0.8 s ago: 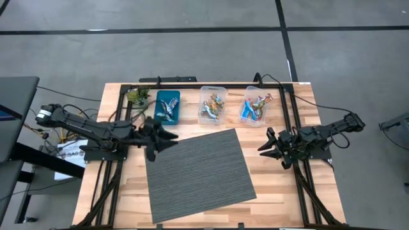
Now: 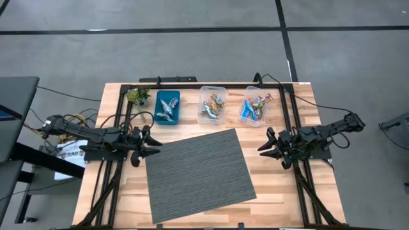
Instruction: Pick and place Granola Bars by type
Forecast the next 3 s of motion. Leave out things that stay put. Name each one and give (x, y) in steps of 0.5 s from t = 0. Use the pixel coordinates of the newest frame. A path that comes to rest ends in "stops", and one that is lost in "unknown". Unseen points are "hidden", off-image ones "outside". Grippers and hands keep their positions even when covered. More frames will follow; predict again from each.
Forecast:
gray striped placemat: (197, 174) (197, 174) (197, 174) (201, 174) (208, 175) stops

